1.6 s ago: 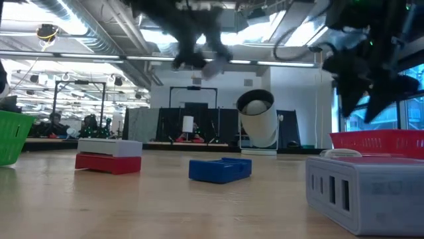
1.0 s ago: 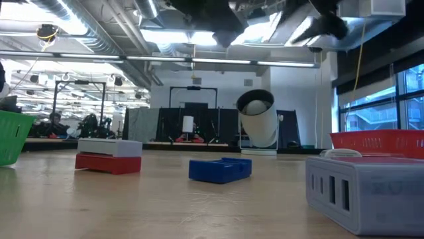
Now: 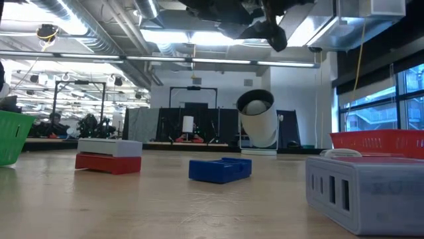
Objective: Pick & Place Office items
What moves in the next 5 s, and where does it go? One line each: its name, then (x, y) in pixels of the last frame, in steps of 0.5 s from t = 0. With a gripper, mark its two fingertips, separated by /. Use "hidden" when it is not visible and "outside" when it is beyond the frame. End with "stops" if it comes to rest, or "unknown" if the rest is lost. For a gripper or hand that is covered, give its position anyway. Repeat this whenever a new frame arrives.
small white block: (233, 29) (234, 30) (258, 42) (314, 69) (361, 96) (373, 121) hidden hidden hidden hidden hidden
robot's left gripper: (238, 21)/(251, 21) (237, 21)/(250, 22) (235, 29)/(249, 27) (221, 50)/(237, 47) (217, 56)/(233, 54) (219, 57)/(234, 54) (195, 92)/(203, 77) (151, 83)/(113, 58) (143, 101)/(107, 90) (134, 124)/(93, 124) (135, 135)/(95, 136)
robot's right gripper: (221, 11)/(231, 38) (223, 24)/(228, 35) (237, 41)/(241, 50) (307, 74)/(311, 79) (365, 112)/(370, 113) (371, 135)/(379, 136) (362, 129)/(375, 130) (333, 101)/(346, 107) (322, 97)/(338, 105) (312, 93)/(331, 103) (306, 90)/(325, 101)

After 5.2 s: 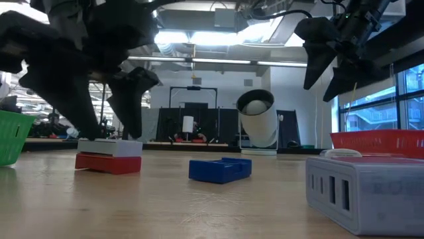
flat light gray case: (110, 147) (110, 147) (110, 147) (110, 147) (139, 115) (186, 61) (211, 27) (202, 23) (144, 33) (11, 61) hidden
robot's left gripper: (137, 137)/(97, 138) (138, 143)/(99, 145) (139, 144)/(104, 146) (144, 150)/(107, 152) (138, 150)/(118, 151) (176, 101)/(166, 101) (232, 2)/outside outside (214, 47)/(221, 31) (29, 83)/(42, 70) outside
robot's right gripper: (306, 90)/(325, 101) (305, 89)/(323, 100) (305, 89)/(323, 100) (301, 87)/(320, 99) (301, 87)/(320, 99) (302, 87)/(320, 99) (297, 85)/(315, 97) (293, 83)/(311, 94) (291, 82)/(307, 92) (287, 83)/(303, 92) (279, 79)/(294, 89)

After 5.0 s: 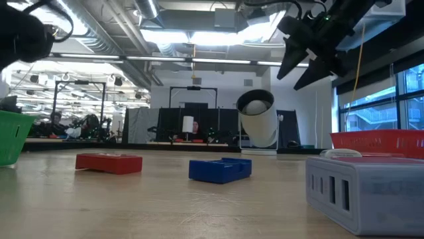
flat red case: (109, 163) (109, 163) (109, 163) (109, 163) (109, 163) (109, 163) (109, 163) (115, 158) (189, 91) (231, 41) hidden
robot's left gripper: outside outside (66, 87)/(78, 71) (144, 90)/(131, 79) (133, 150)/(112, 151) (134, 156)/(109, 163) (127, 164)/(101, 171) (124, 167)/(106, 172) (197, 95)/(192, 98) (240, 23)/(248, 22) outside

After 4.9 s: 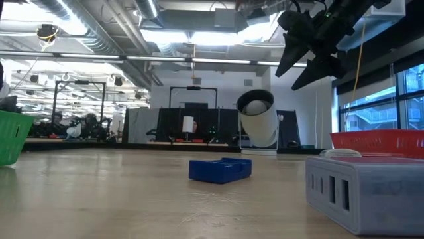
flat red case: (378, 163) (378, 163) (378, 163) (378, 163) (378, 163) (378, 163) (378, 163) (378, 163) (378, 163) (377, 163) (371, 155)
robot's left gripper: outside outside outside outside outside outside (25, 90)/(38, 76) (101, 73)/(116, 58) (103, 73)/(118, 58) (104, 73)/(119, 58) (112, 72)/(127, 59)
robot's right gripper: (277, 77)/(292, 89) (278, 77)/(292, 89) (278, 77)/(291, 88) (276, 76)/(290, 87) (274, 74)/(288, 86) (273, 76)/(287, 86) (279, 75)/(290, 92) (324, 73)/(314, 94) (376, 124)/(343, 132) (375, 174)/(342, 168) (372, 172)/(352, 170)

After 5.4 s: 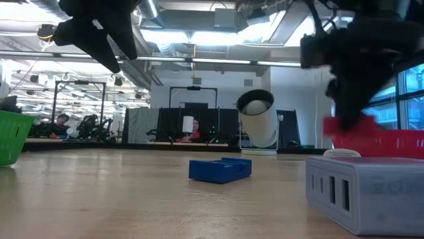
flat red case: (350, 126) (344, 110) (337, 93) (338, 89) (365, 129) (360, 133) stops
robot's left gripper: (119, 72)/(134, 60) (137, 74)/(154, 63) (149, 73)/(168, 63) (150, 72)/(168, 63) (152, 71)/(169, 62) (151, 72)/(168, 63) (163, 71)/(179, 60) (193, 83)/(208, 71) (215, 132)/(232, 118) (213, 155)/(231, 160) (208, 154)/(223, 165)
robot's right gripper: (346, 130)/(340, 136) (257, 20)/(263, 36) outside (333, 96)/(343, 99) (351, 132)/(367, 134) (344, 120)/(366, 127) (307, 72)/(325, 86) (287, 63)/(303, 80) (291, 75)/(302, 89) (294, 77)/(304, 92) (294, 77)/(303, 92)

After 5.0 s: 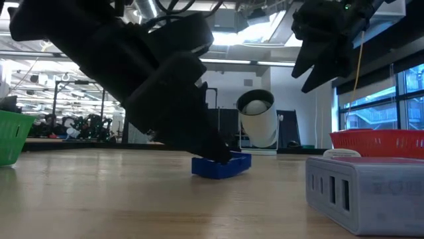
flat blue case: (221, 165) (218, 166) (223, 148) (232, 120) (233, 28) hidden hidden hidden (72, 13) hidden hidden
robot's left gripper: (209, 154)/(223, 165) (207, 146)/(229, 143) (201, 171)/(222, 178) (204, 169)/(218, 173) (218, 35)/(230, 26) outside outside outside outside outside outside
robot's right gripper: (294, 77)/(303, 92) (294, 77)/(304, 92) (294, 77)/(304, 92) (293, 78)/(303, 91) (291, 78)/(301, 90) (279, 71)/(292, 83) (271, 64)/(286, 78) (271, 65)/(286, 76) (271, 70)/(286, 80) (271, 87)/(285, 95) (279, 85)/(289, 100)

